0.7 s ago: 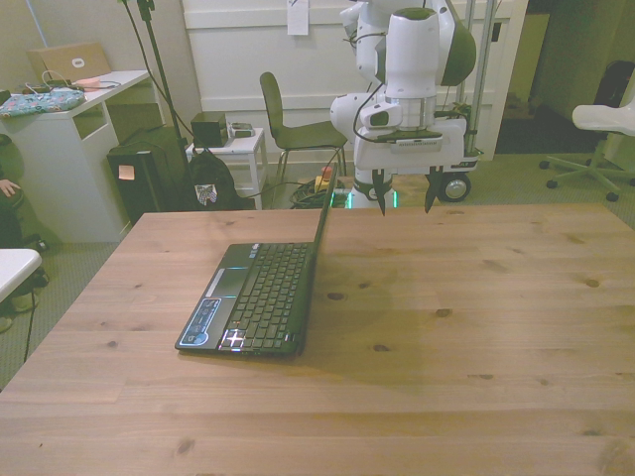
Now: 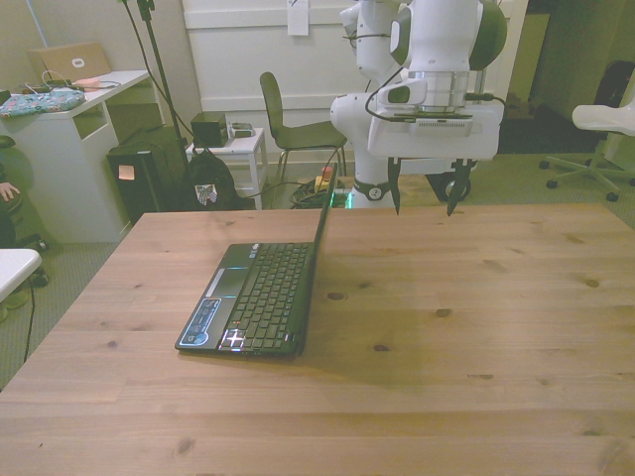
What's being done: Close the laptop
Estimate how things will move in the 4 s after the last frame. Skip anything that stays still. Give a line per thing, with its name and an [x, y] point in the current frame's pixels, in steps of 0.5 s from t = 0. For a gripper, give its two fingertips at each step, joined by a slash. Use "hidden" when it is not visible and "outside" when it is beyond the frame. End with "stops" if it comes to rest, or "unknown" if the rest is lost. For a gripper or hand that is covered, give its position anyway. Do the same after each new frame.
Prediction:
black laptop: [267, 285] [267, 285] [267, 285] [267, 285] [267, 285] [265, 283] [257, 286] [251, 291] [250, 296]
robot gripper: [398, 215]/[449, 215] [391, 217]/[436, 218] [385, 220]/[423, 221] [382, 222]/[407, 223] [374, 219]/[382, 219] [333, 214]/[336, 214] [274, 225]/[277, 226] [236, 241]/[239, 242] [233, 247]/[236, 248]

